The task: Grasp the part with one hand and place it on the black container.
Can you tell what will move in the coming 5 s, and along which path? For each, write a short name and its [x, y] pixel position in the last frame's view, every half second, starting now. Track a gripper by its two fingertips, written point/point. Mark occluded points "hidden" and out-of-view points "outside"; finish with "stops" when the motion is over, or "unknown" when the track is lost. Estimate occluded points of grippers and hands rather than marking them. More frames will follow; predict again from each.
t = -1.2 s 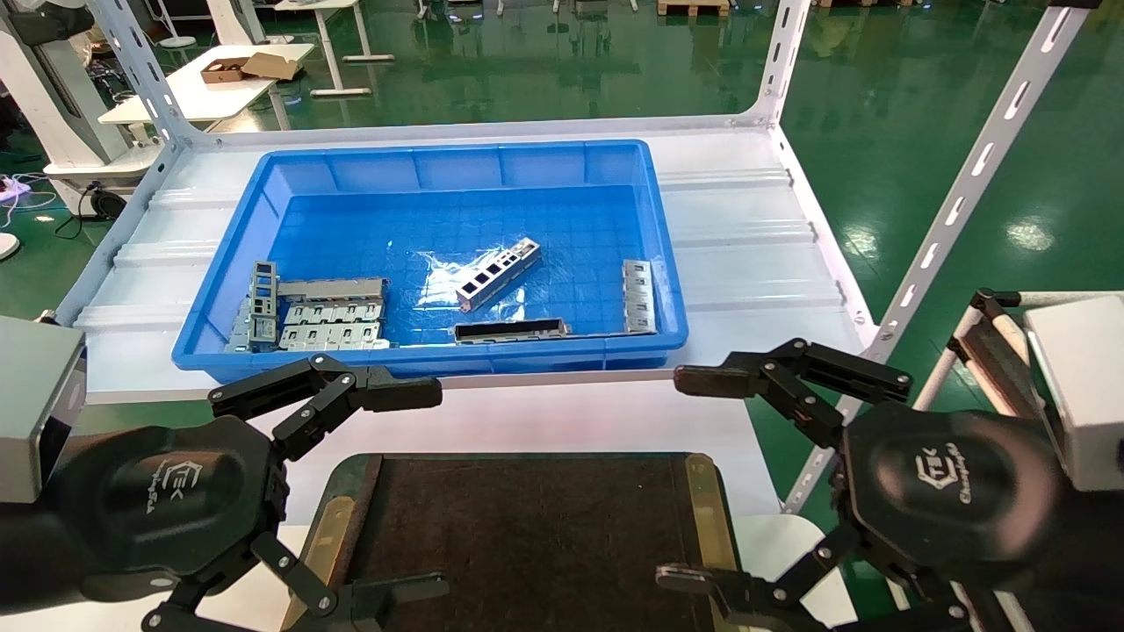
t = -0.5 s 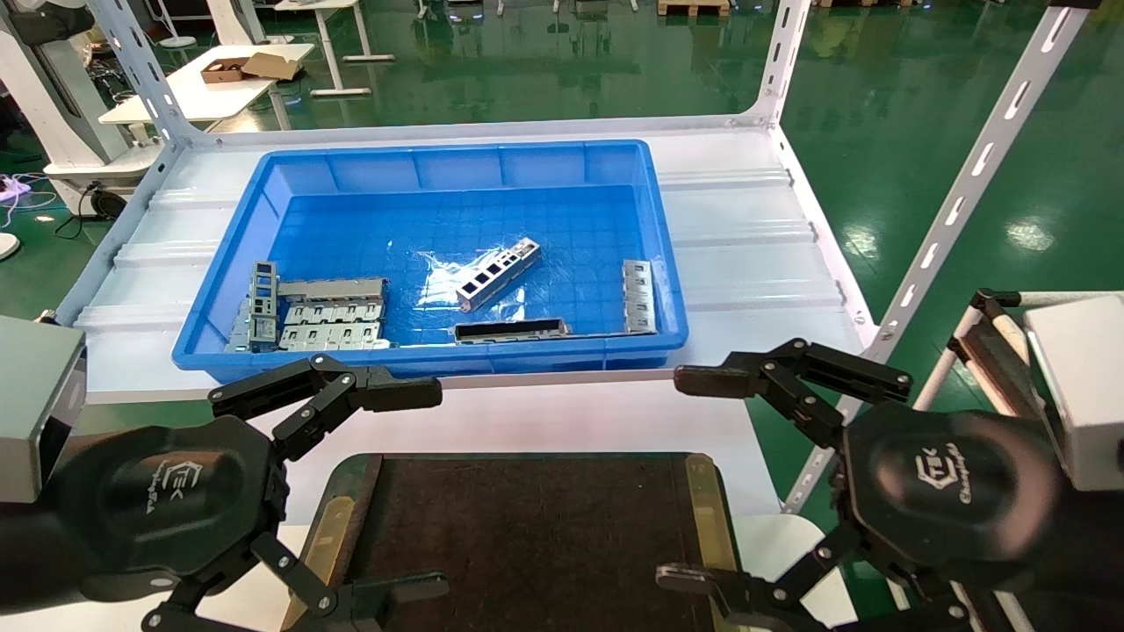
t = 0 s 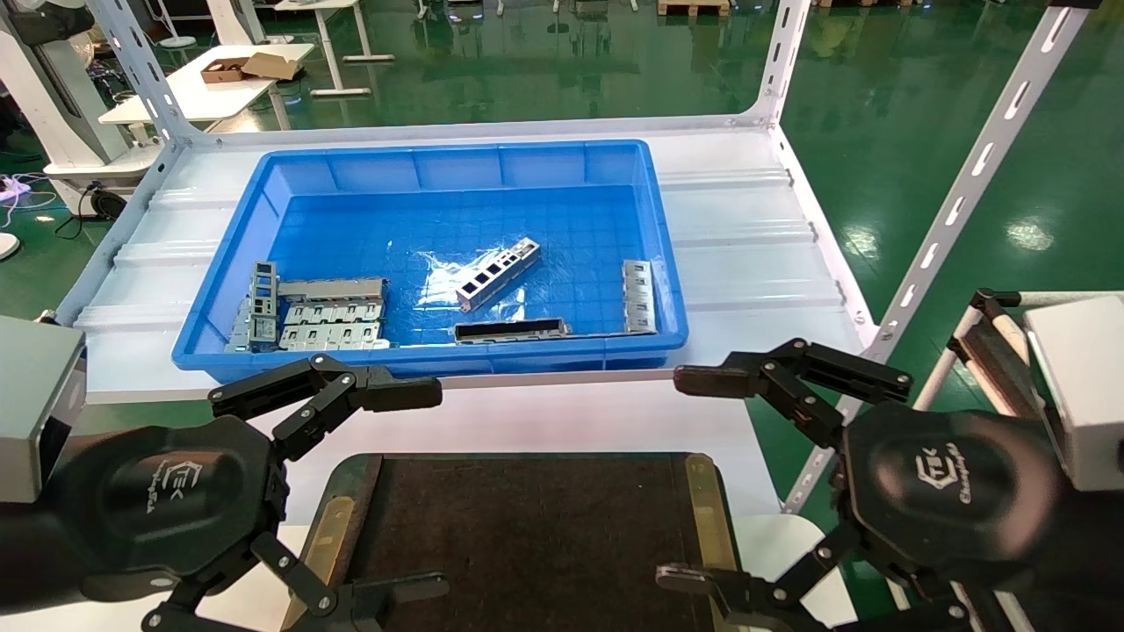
perforated silver metal part: [499, 274] [499, 274] [499, 274] [499, 274] [499, 274] [499, 274] [499, 274] [500, 275] [505, 278] [518, 271] [534, 261]
robot's left gripper: [418, 571]/[417, 413] [418, 569]/[417, 412] [449, 481]/[431, 357] [517, 318]/[475, 241] [560, 232]/[509, 188] [559, 234]/[507, 202] [533, 262]/[482, 236] [530, 277]/[484, 255] [527, 276]/[497, 263] [522, 266]/[509, 261] [545, 210]/[534, 207]
robot's right gripper: [674, 577]/[674, 377] [674, 577]/[674, 377] [674, 577]/[674, 377] [674, 577]/[674, 377] [674, 577]/[674, 377] [674, 577]/[674, 377] [674, 577]/[674, 377] [664, 562]/[666, 386] [644, 518]/[647, 416] [636, 479]/[637, 448] [635, 468]/[636, 458]

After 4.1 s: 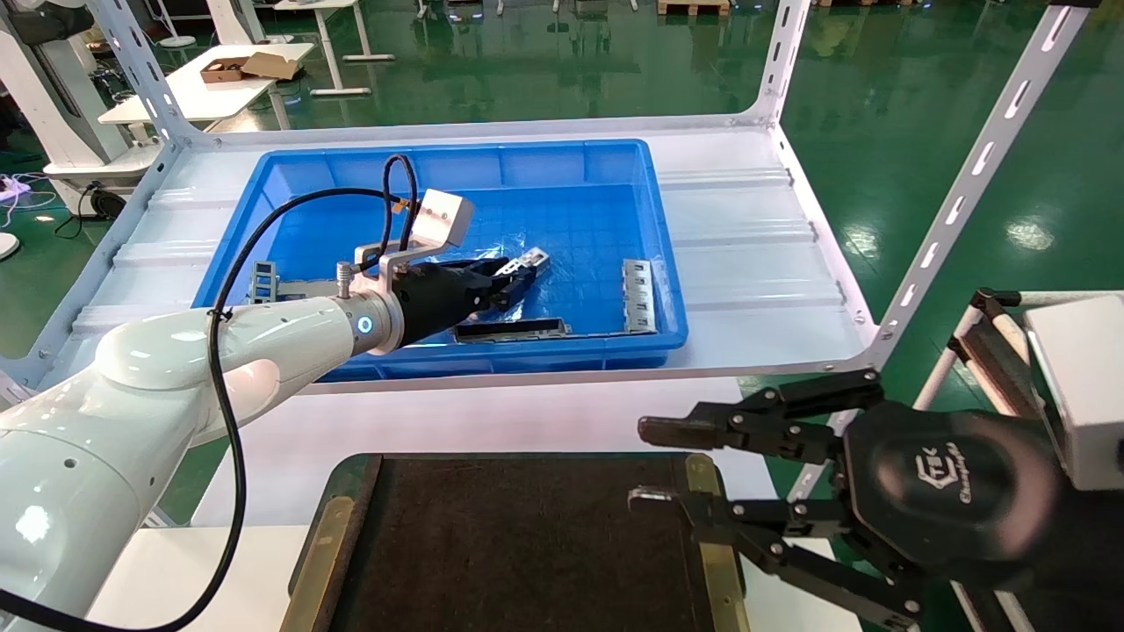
perforated silver metal part: [506, 279] [522, 269] [537, 259] [553, 249] [558, 404] [554, 531] [523, 538] [522, 534] [522, 530] [515, 539] [523, 545]
robot's left gripper: [525, 275]/[500, 264] [524, 259]/[512, 255] [550, 200]/[539, 197] [567, 232]/[557, 229] [573, 394]/[564, 389] [548, 490]/[538, 488] [534, 509]/[524, 511] [535, 508]/[525, 510] [526, 512]/[515, 514] stops
robot's right gripper: [641, 509]/[644, 422] [636, 475]/[636, 452] stops

